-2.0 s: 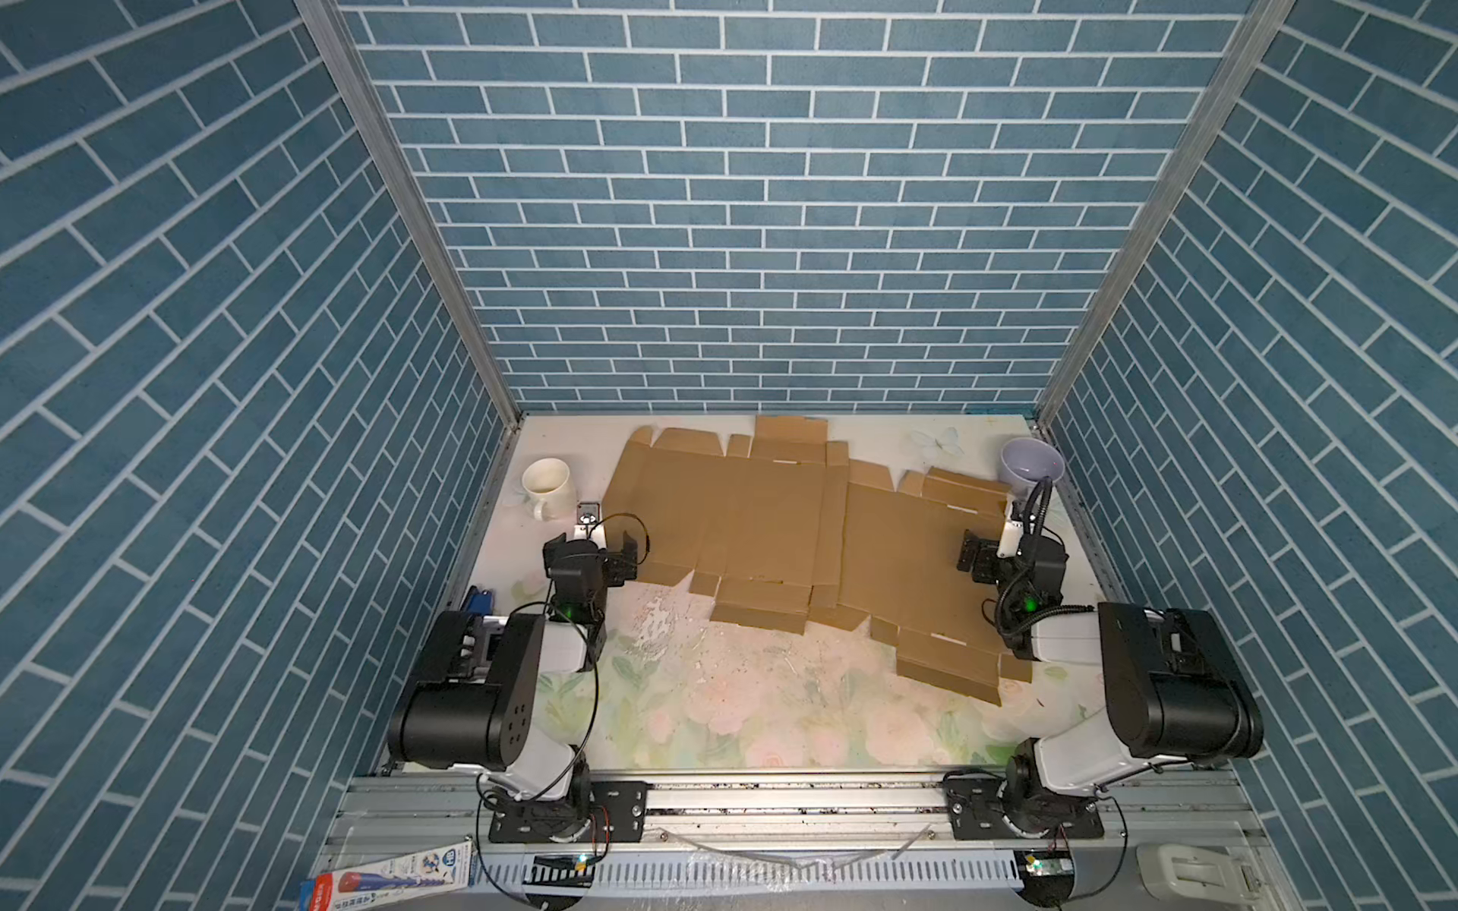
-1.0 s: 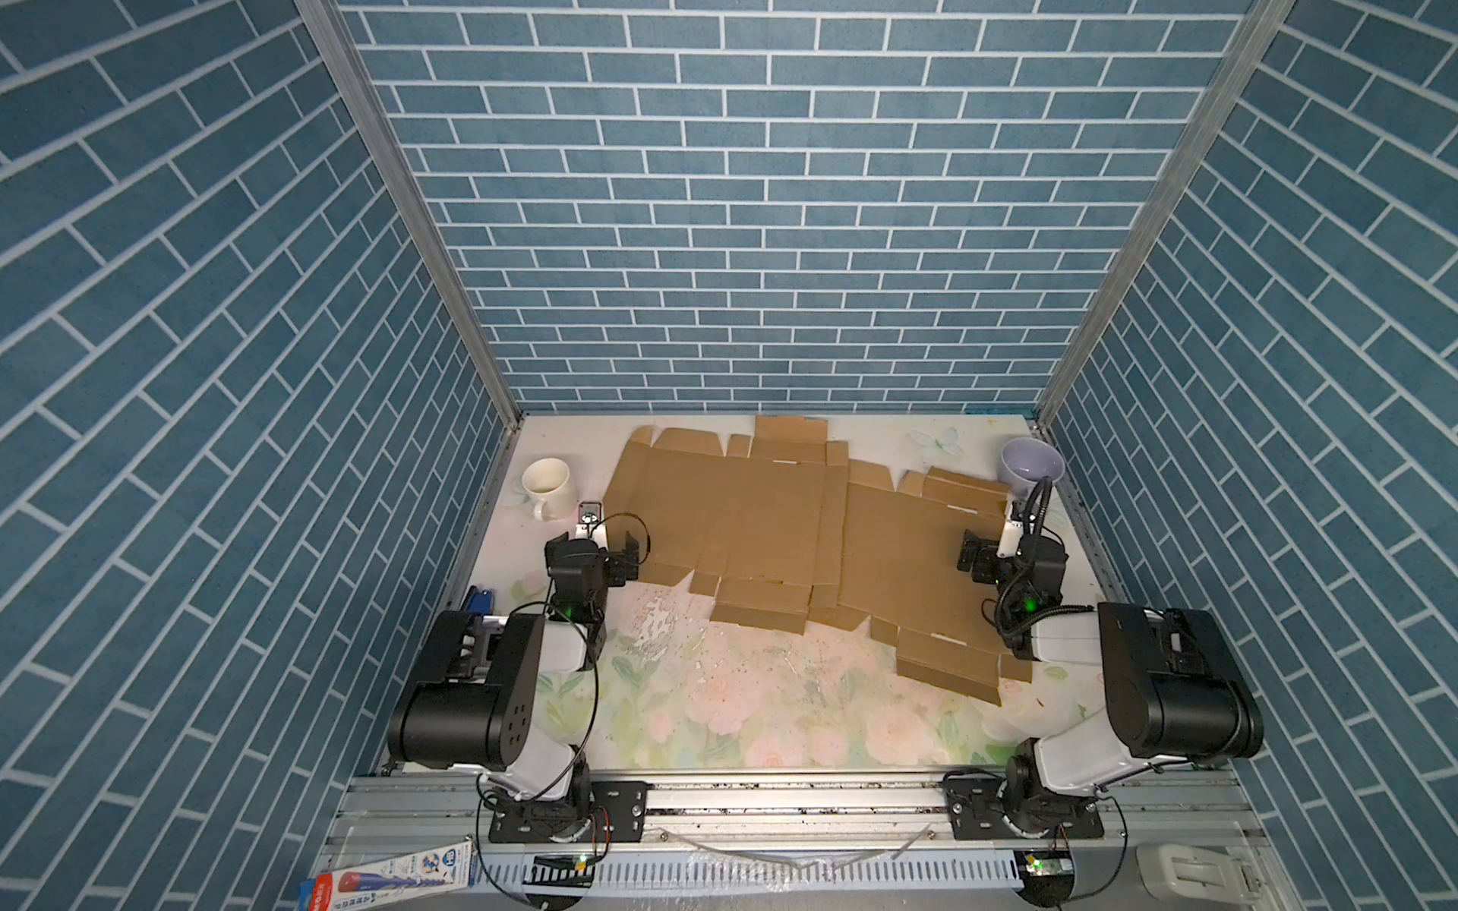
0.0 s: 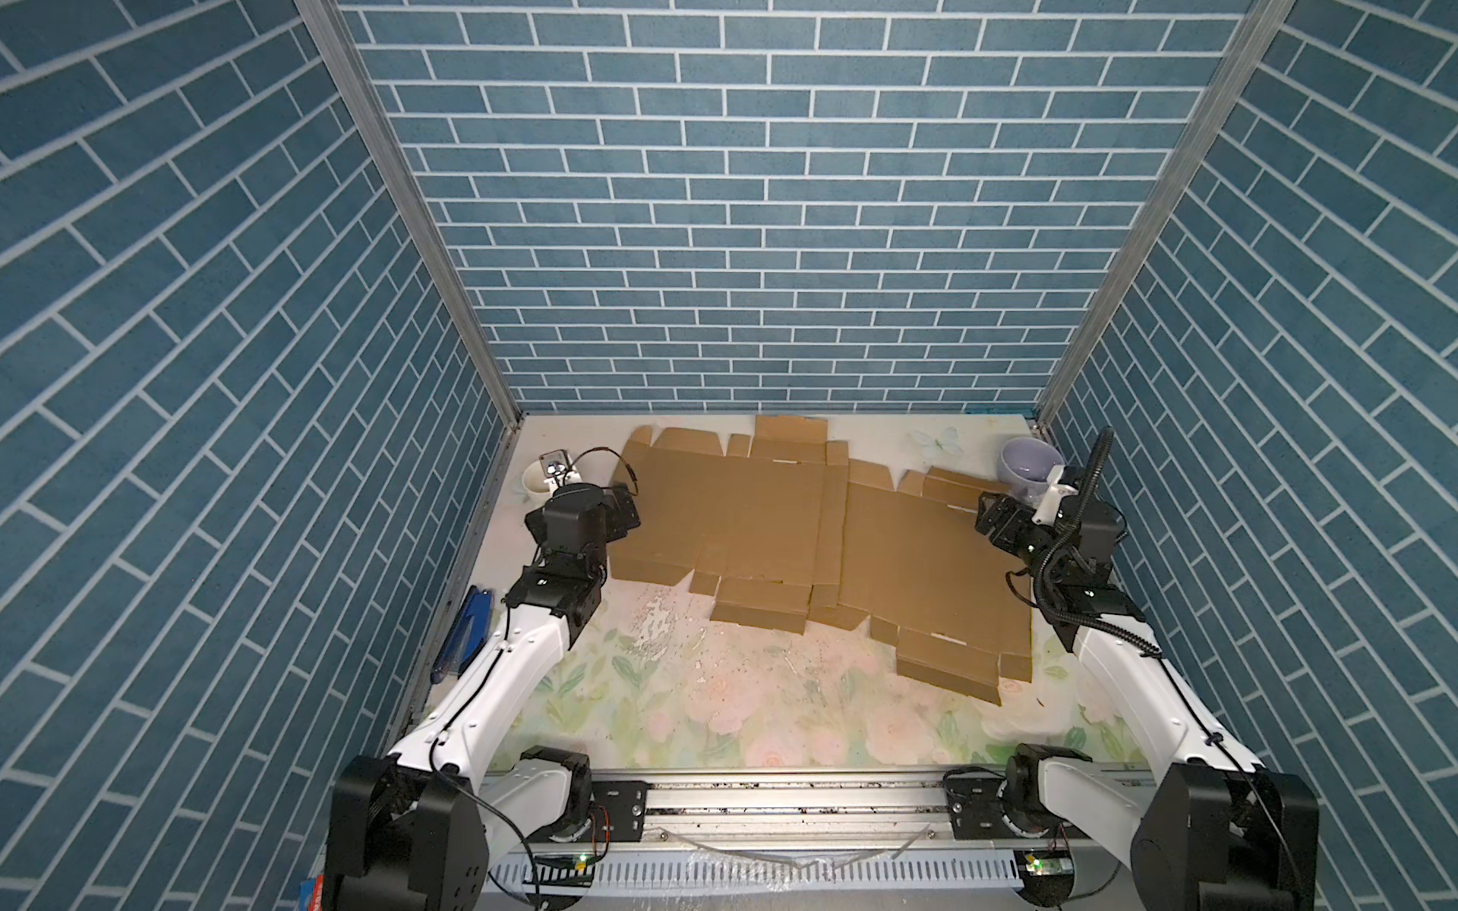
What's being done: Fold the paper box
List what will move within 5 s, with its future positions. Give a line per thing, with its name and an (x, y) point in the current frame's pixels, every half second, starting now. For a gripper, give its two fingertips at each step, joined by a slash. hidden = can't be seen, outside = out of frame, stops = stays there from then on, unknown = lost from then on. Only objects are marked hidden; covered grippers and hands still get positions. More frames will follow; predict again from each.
brown cardboard box blank: (729, 519) (729, 519) (729, 519) (732, 528) (739, 550) (775, 608) (804, 594) (786, 608) (784, 610) (776, 616) (774, 619)
robot's left gripper: (555, 504)/(615, 485) (700, 524)/(740, 524) (736, 547)/(763, 546) (741, 561)/(764, 558) (737, 520)/(764, 521) (737, 513)/(764, 518) (717, 515)/(748, 519) (677, 494)/(715, 491) (680, 473)/(718, 470) (685, 496)/(719, 494) (680, 502)/(714, 500)
robot's right gripper: (983, 496)/(1025, 517) (913, 544)/(933, 560) (844, 526)/(859, 541) (824, 535)/(833, 543) (826, 531)/(827, 532) (891, 572)/(891, 572) (883, 521)/(883, 521) (845, 509)/(845, 508) (822, 498)/(822, 497) (802, 521)/(802, 520) (798, 525)/(798, 524)

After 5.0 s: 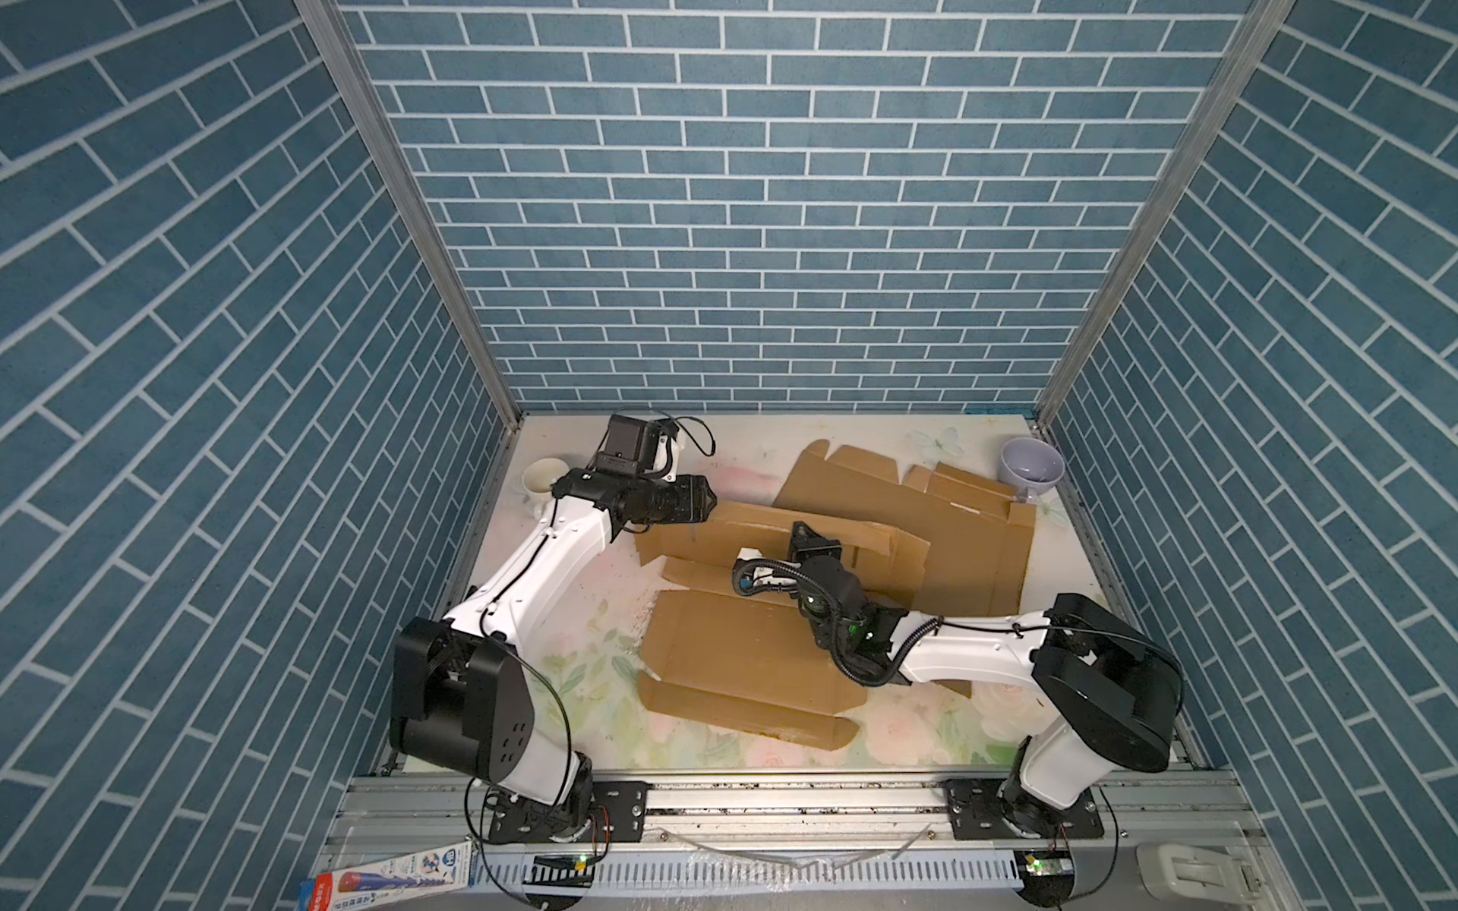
brown cardboard box blank: (774, 619) (776, 621) (784, 622) (787, 624) (793, 632) (797, 637) (797, 638) (796, 639) stops
robot's left gripper: (680, 503)/(715, 501) (694, 508)/(720, 503) (598, 465)/(629, 459) (634, 517)/(663, 514) (676, 548)/(706, 549) (682, 562)/(713, 565) (694, 552)/(724, 559) (708, 546)/(733, 556) (712, 546)/(713, 547) (707, 541)/(709, 542) (693, 555)/(695, 556)
robot's right gripper: (798, 525)/(798, 524) (803, 530)/(803, 530) (823, 525)/(823, 524) (821, 520)/(821, 519) (826, 522)/(826, 521) (827, 528)/(827, 528) (827, 531)/(827, 531) (823, 534)/(823, 534) (822, 534)/(823, 533) (831, 523)/(856, 495) (883, 536)/(919, 545)

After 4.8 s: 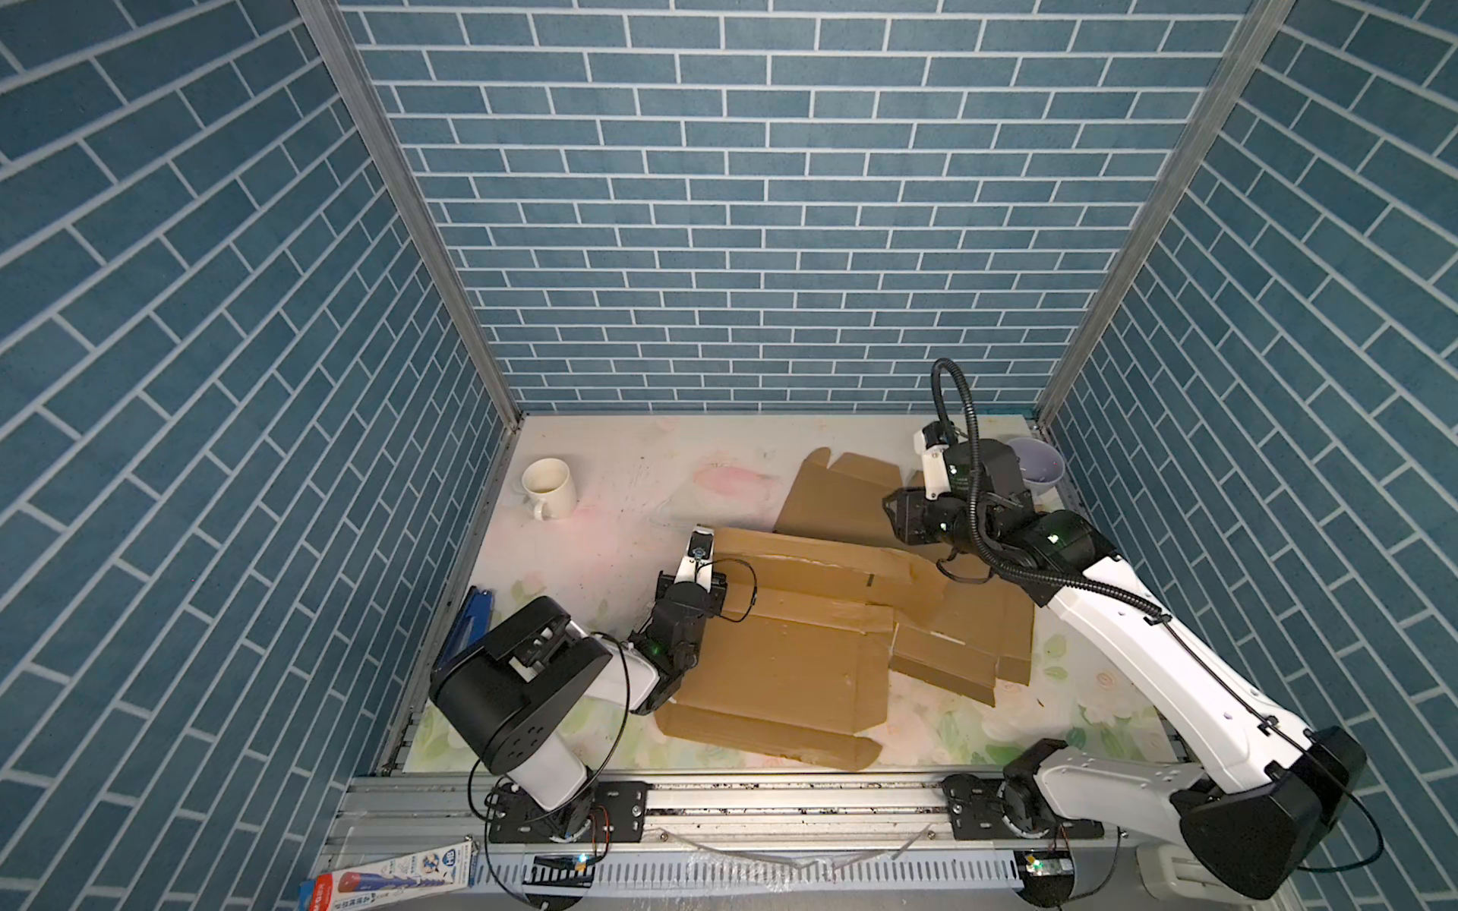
brown cardboard box blank: (788, 645) (786, 647) (786, 647) (785, 646) (776, 647) (766, 650) (770, 643) (775, 635) (779, 630) (778, 625) (773, 616)
robot's left gripper: (699, 549)/(701, 549) (693, 557)/(694, 557) (687, 560)/(689, 560) (689, 556)/(691, 557) (681, 560)/(682, 560) (672, 562)/(674, 561) (672, 562)/(674, 562) (677, 558)/(679, 558) (679, 556)/(681, 556) (675, 556)/(678, 555) (666, 547)/(681, 547)
robot's right gripper: (885, 502)/(912, 500) (860, 555)/(893, 569) (855, 556)/(873, 566) (933, 520)/(943, 523) (890, 565)/(896, 566) (873, 595)/(878, 594) (857, 592)/(874, 586) (835, 571)/(848, 564) (846, 553)/(847, 553) (845, 545)/(846, 545) (850, 537)/(850, 537)

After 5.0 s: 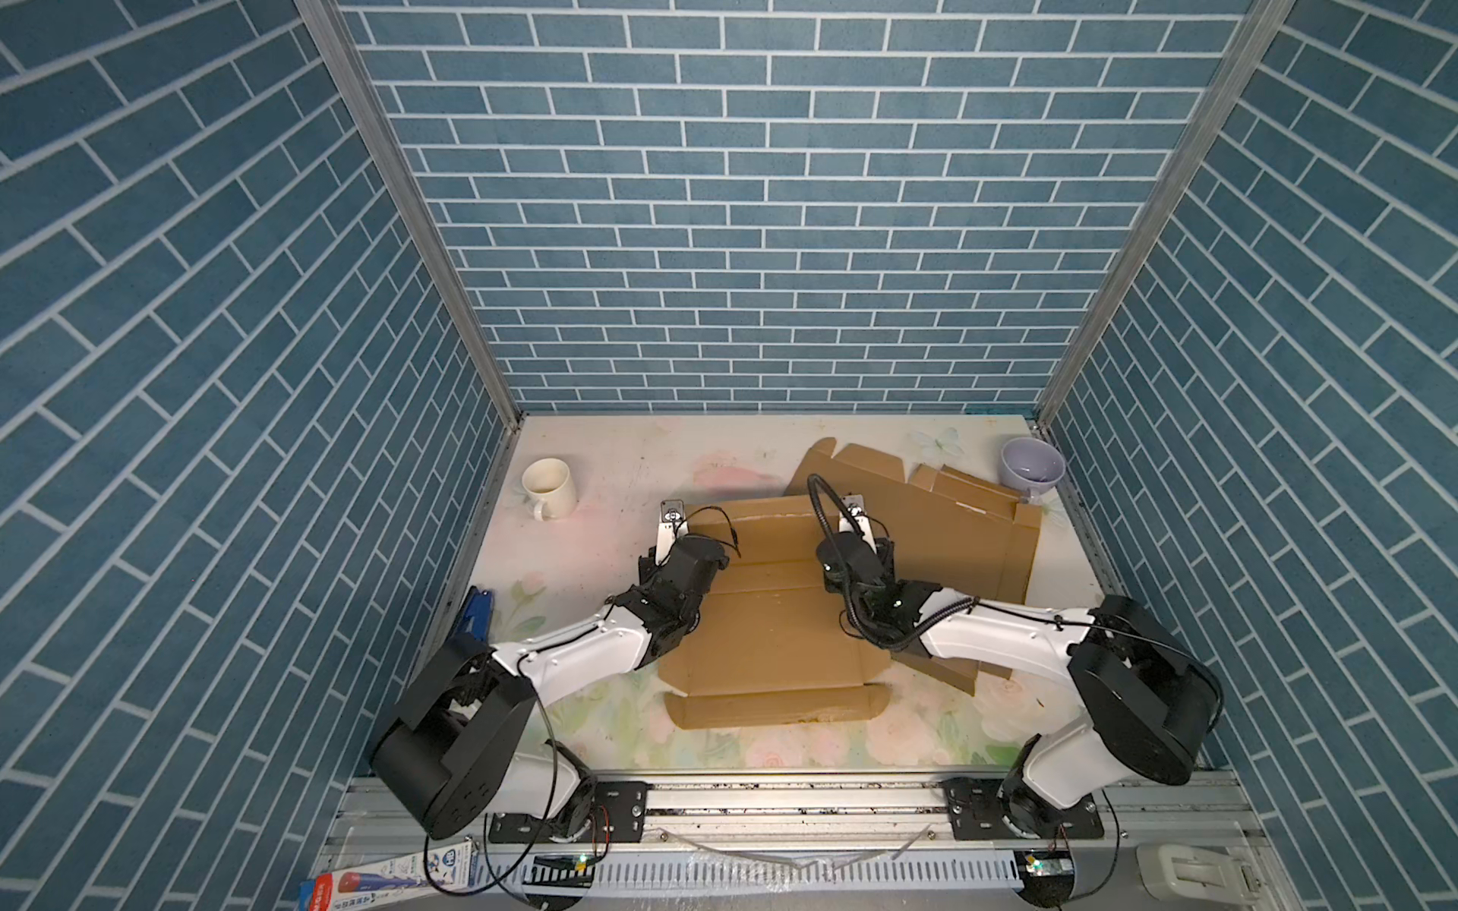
brown cardboard box blank: (772, 615) (772, 583) (774, 535) (777, 534) (781, 529) (782, 528) (784, 528) (779, 528) (771, 526) (782, 525) (788, 524)
robot's left gripper: (665, 546)/(682, 545) (668, 514)/(713, 517) (639, 481)/(695, 484) (649, 492)/(706, 493) (652, 504)/(708, 502) (648, 510)/(701, 504) (659, 512)/(710, 504) (652, 508)/(704, 500) (631, 476)/(686, 469) (643, 546)/(689, 532) (673, 611)/(707, 588)
robot's right gripper: (851, 535)/(852, 535) (871, 531)/(872, 531) (868, 549)/(869, 549) (842, 600)/(843, 604) (839, 583)/(846, 606) (864, 561)/(888, 584) (840, 509)/(872, 505) (842, 519)/(848, 519) (873, 552)/(874, 553) (865, 584)/(866, 587) (868, 586)/(869, 587)

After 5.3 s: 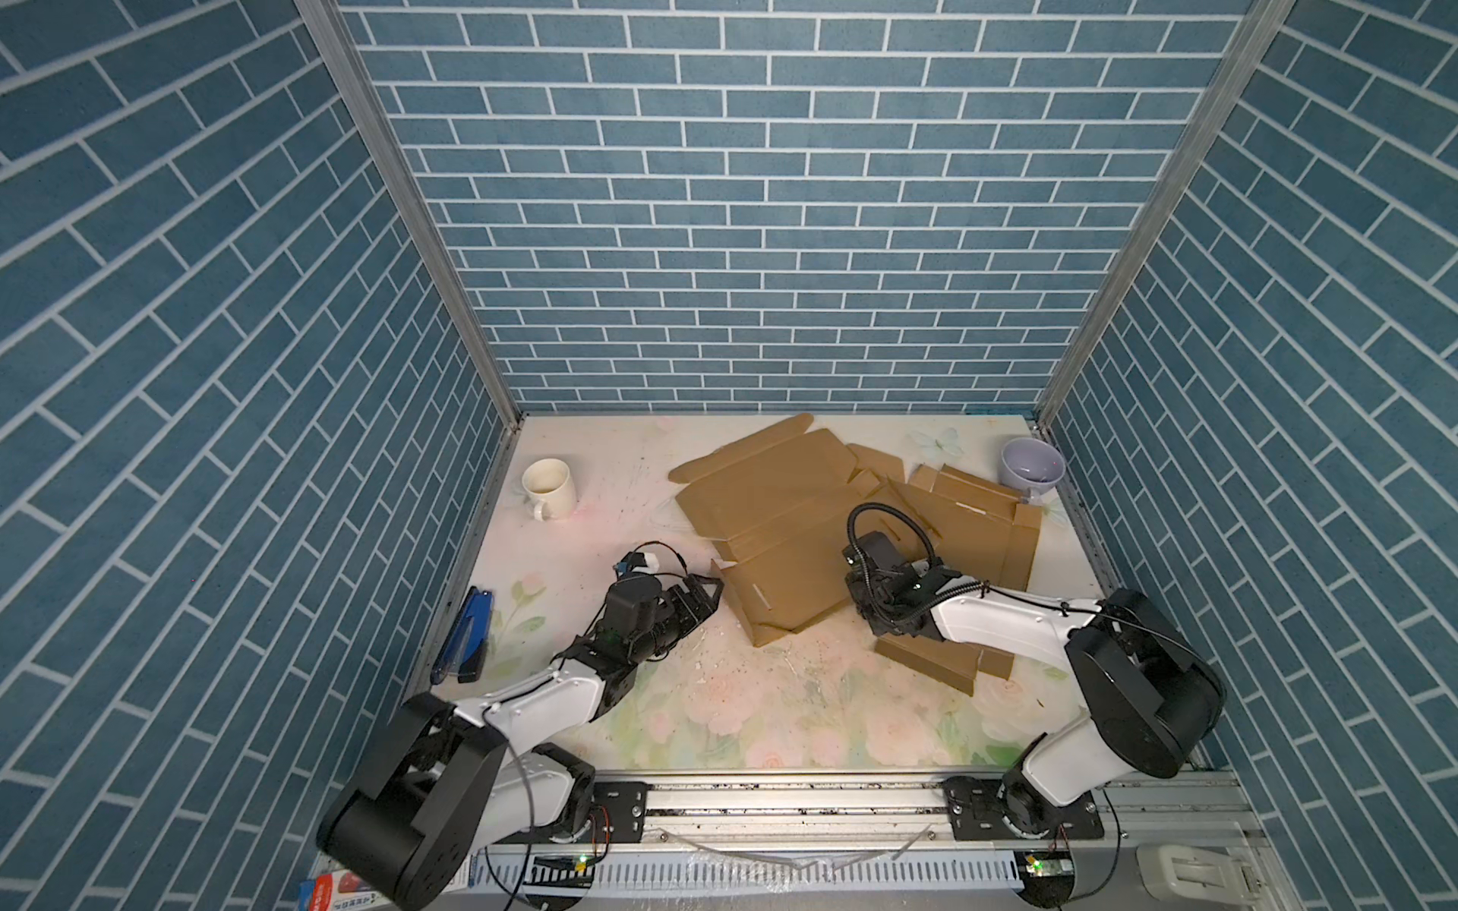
brown cardboard box blank: (788, 524) (786, 528) (788, 532) (788, 533) (788, 533) (786, 528) (784, 528) (781, 540) (788, 549) stops
robot's left gripper: (692, 610)/(721, 584) (724, 598)/(741, 577) (728, 582)/(752, 566) (674, 589)/(704, 567) (703, 598)/(721, 569) (718, 587)/(737, 562) (717, 597)/(735, 581) (703, 606)/(721, 597) (697, 610)/(717, 602) (694, 609)/(714, 604) (700, 595)/(717, 592)
robot's right gripper: (861, 588)/(863, 592) (848, 601)/(849, 603) (835, 608)/(836, 611) (833, 607)/(834, 610) (830, 606)/(831, 609) (819, 606)/(821, 610) (809, 607)/(813, 615) (824, 597)/(842, 625) (886, 502)/(922, 512) (862, 504)/(895, 508) (860, 492)/(878, 501)

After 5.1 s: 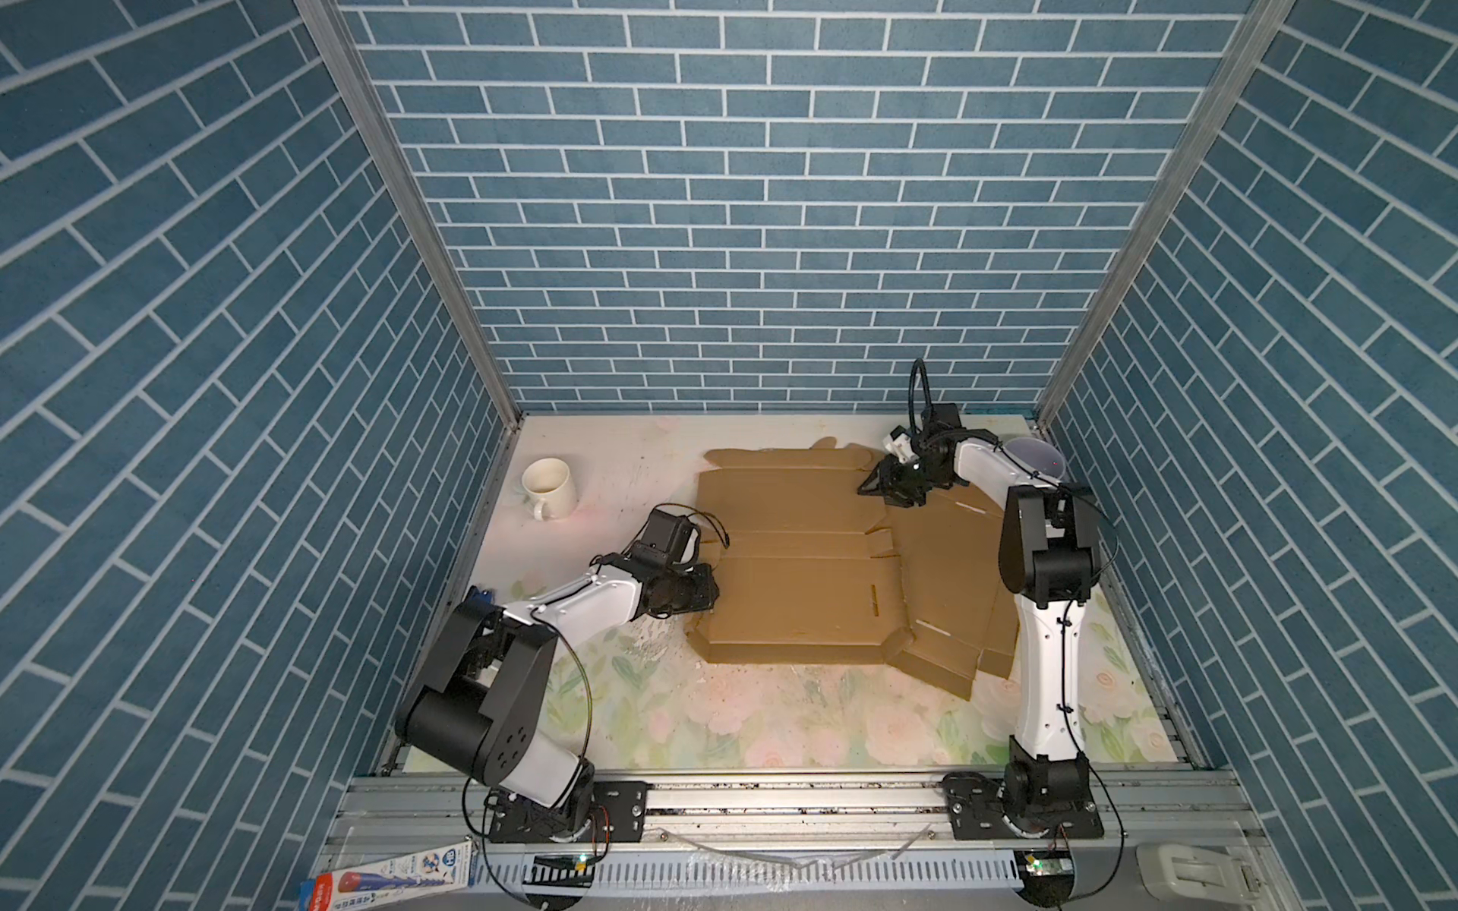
brown cardboard box blank: (795, 556) (791, 542) (788, 524) (790, 526) (789, 533) (778, 541) (768, 550) (765, 555) stops
robot's left gripper: (700, 596)/(717, 593) (696, 592)/(710, 588) (681, 565)/(705, 556) (648, 496)/(688, 481) (753, 439)/(788, 419) (768, 447)/(795, 421) (775, 457)/(785, 445) (774, 462)/(780, 454) (784, 473)/(789, 465) (789, 476)/(796, 468) (708, 462)/(727, 448)
robot's right gripper: (858, 492)/(870, 498) (870, 492)/(871, 492) (878, 478)/(878, 477) (887, 491)/(888, 490) (885, 493)/(886, 493) (875, 500)/(876, 500) (865, 509)/(871, 504) (872, 528)/(892, 510) (841, 515)/(861, 488) (824, 504)/(829, 494) (828, 490)/(829, 490)

